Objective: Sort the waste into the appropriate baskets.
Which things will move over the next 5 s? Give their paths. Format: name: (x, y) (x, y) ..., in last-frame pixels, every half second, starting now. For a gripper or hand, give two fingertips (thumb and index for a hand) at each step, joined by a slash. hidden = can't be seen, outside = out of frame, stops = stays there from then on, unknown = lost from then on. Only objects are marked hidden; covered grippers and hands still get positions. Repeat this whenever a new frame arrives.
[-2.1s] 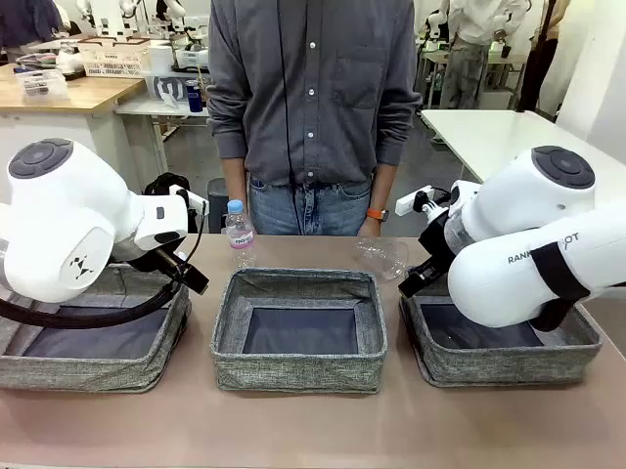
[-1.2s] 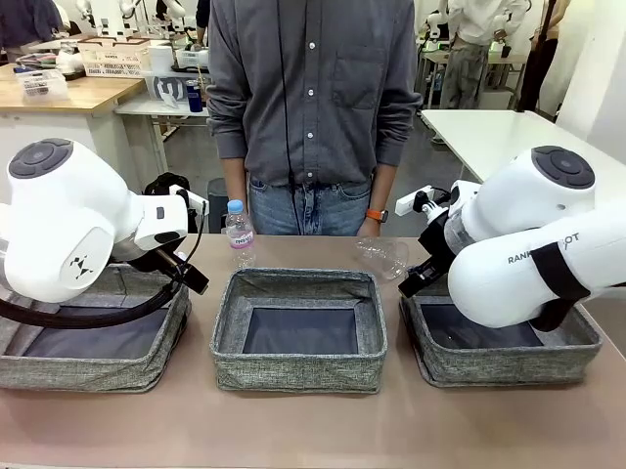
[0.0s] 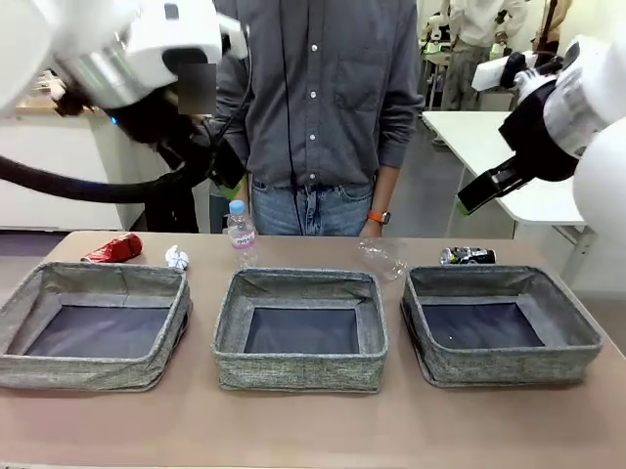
hand on the left: (252, 243)/(245, 255) (251, 243)/(243, 255) (250, 243)/(242, 255) (249, 243)/(242, 255) (249, 243)/(242, 255) (254, 235)/(248, 246) (274, 202)/(271, 213) (272, 194)/(254, 215) stops
robot's left gripper: (229, 188)/(179, 159) (224, 222)/(179, 197) (197, 233)/(173, 233) (110, 135)/(128, 184) (113, 151)/(126, 201) (103, 146)/(119, 198) (104, 145)/(120, 196) (104, 145)/(120, 196) (104, 145)/(120, 196) (131, 158)/(146, 186) (201, 166)/(205, 181)
robot's right gripper: (508, 185)/(460, 205) (498, 202)/(453, 220) (473, 234)/(442, 222) (471, 189)/(480, 127) (465, 188)/(474, 129) (471, 188)/(482, 127) stops

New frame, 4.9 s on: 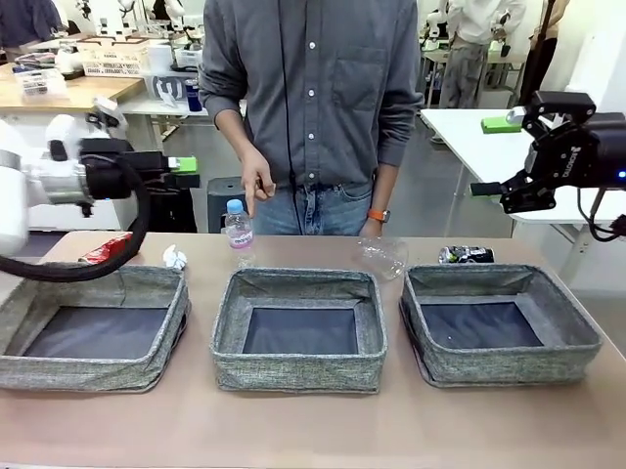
clear plastic bottle with blue cap: (241, 236) (241, 236) (241, 236) (241, 236) (241, 236) (241, 236) (241, 236) (241, 236) (241, 236) (243, 235) (222, 219)
robot's left gripper: (196, 167)/(201, 179) (198, 165)/(202, 177) (207, 204)/(210, 187) (207, 232)/(210, 211) (210, 237)/(213, 217) (222, 246)/(224, 226) (237, 249)/(238, 230) (247, 246)/(247, 227) (252, 243)/(252, 230) (254, 241)/(254, 233) (251, 236)/(251, 228)

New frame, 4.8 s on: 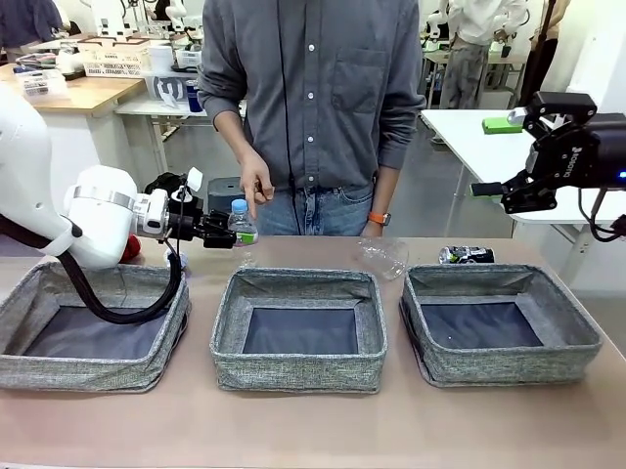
clear plastic bottle with blue cap: (244, 234) (190, 197) (158, 186) (156, 199) (151, 197) (167, 170) (214, 145) (243, 113) (238, 74) (282, 74) (300, 74)
hand on the left: (269, 198)/(254, 219) (259, 216)/(249, 228) (246, 238)/(238, 247) (235, 239)/(227, 253) (232, 238)/(225, 252) (228, 240)/(222, 253) (230, 240)/(223, 253) (238, 241)/(230, 254) (250, 240)/(242, 253) (255, 239)/(247, 253) (257, 239)/(249, 253)
hand on the right: (360, 242)/(366, 256) (357, 242)/(363, 256) (349, 240)/(356, 254) (340, 236)/(346, 251) (335, 237)/(341, 252) (336, 236)/(342, 250) (339, 236)/(345, 250) (346, 236)/(352, 250) (354, 237)/(360, 251) stops
robot's left gripper: (253, 239)/(253, 231) (212, 218)/(214, 209) (172, 183)/(175, 182) (174, 207)/(174, 209) (170, 201)/(168, 203) (183, 172)/(165, 174) (291, 141)/(263, 147) (279, 124)/(247, 127) (274, 77)/(241, 84) (316, 88)/(283, 97) (337, 83)/(305, 94)

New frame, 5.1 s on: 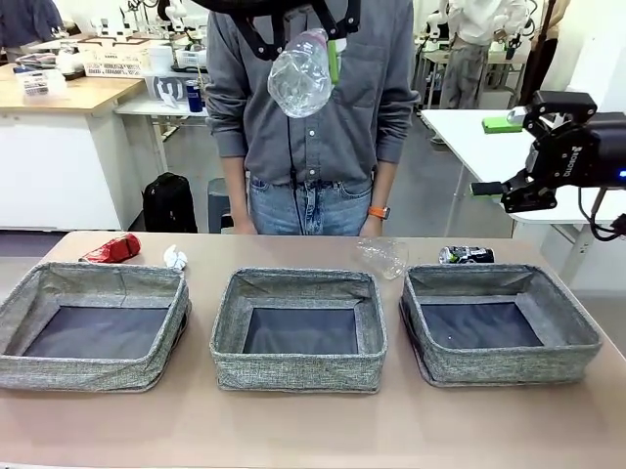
clear plastic bottle with blue cap: (302, 74) (302, 74) (302, 74) (302, 74) (302, 74) (302, 74) (316, 147) (309, 246) (305, 289) (305, 289) (305, 283)
hand on the left: (257, 239)/(249, 253) (257, 239)/(249, 253) (259, 235)/(252, 248) (298, 221)/(281, 245) (311, 220)/(289, 252) stops
robot's left gripper: (337, 83)/(305, 94) (337, 83)/(305, 93) (337, 83)/(305, 93) (337, 83)/(305, 93) (337, 83)/(305, 93) (337, 83)/(305, 94) (344, 149)/(318, 156) (326, 243)/(303, 247) (320, 290)/(298, 292) (333, 278)/(287, 283) (335, 276)/(283, 281)

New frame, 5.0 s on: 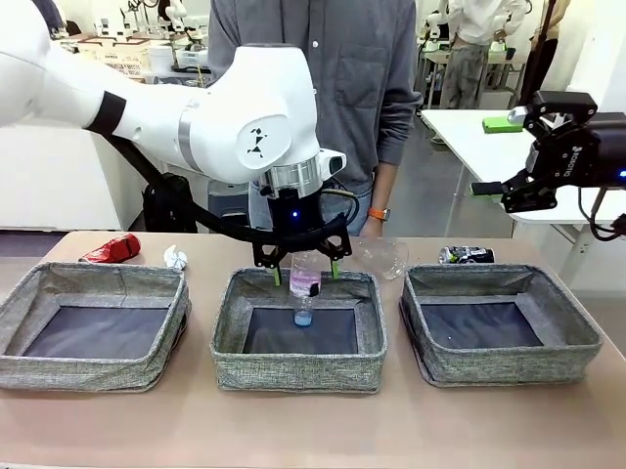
clear plastic bottle with blue cap: (305, 283) (343, 287) (353, 290) stops
hand on the left: (313, 221)/(291, 252) (311, 221)/(288, 250) (294, 215)/(277, 235) (248, 234)/(238, 249) (235, 240)/(227, 253) (239, 240)/(231, 253) (260, 239)/(252, 253) (269, 233)/(260, 242) (229, 200)/(193, 219) (229, 207)/(189, 235) (230, 207)/(190, 235)
hand on the right: (359, 239)/(365, 253) (358, 239)/(364, 252) (356, 238)/(362, 252) (344, 237)/(350, 251) (339, 235)/(345, 249) (345, 236)/(351, 250) (358, 239)/(364, 253) stops
robot's left gripper: (335, 276)/(283, 281) (342, 263)/(289, 272) (342, 204)/(297, 232) (229, 153)/(216, 205) (136, 121)/(147, 186) (161, 132)/(162, 193) (161, 132)/(162, 193) (161, 132)/(162, 193) (161, 132)/(162, 193) (161, 132)/(162, 193) (177, 175)/(158, 217)

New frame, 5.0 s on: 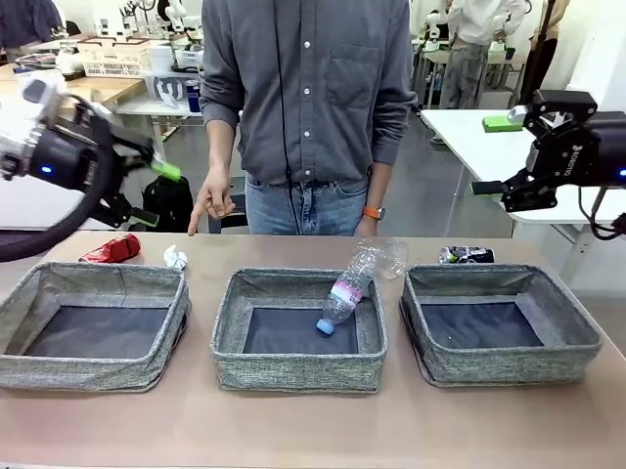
crumpled white paper: (175, 258) (175, 258) (175, 258) (175, 258) (175, 258) (175, 258) (173, 258) (170, 258) (159, 252) (133, 237) (108, 222)
hand on the left: (230, 207)/(190, 235) (231, 207)/(192, 236) (231, 207)/(191, 237) (231, 209)/(192, 238) (232, 210)/(194, 237) (233, 210)/(196, 237) (233, 210)/(197, 238) (233, 210)/(196, 239) (233, 215)/(200, 240) (232, 227)/(212, 247) (232, 239)/(224, 253)
hand on the right: (354, 238)/(360, 252) (354, 239)/(360, 252) (355, 239)/(361, 253) (355, 239)/(361, 253) (355, 240)/(361, 254) (355, 240)/(361, 254) (355, 240)/(361, 254) (355, 240)/(361, 254) (350, 240)/(357, 254) (342, 239)/(348, 253) (333, 238)/(339, 252)
robot's left gripper: (177, 175)/(158, 217) (172, 208)/(133, 215) (177, 218)/(138, 226) (190, 239)/(154, 244) (189, 251)/(152, 253) (192, 255)/(156, 256) (180, 262)/(169, 262) (175, 262)/(171, 262) (175, 260)/(170, 260) (142, 225)/(137, 226) (118, 224)/(112, 225)

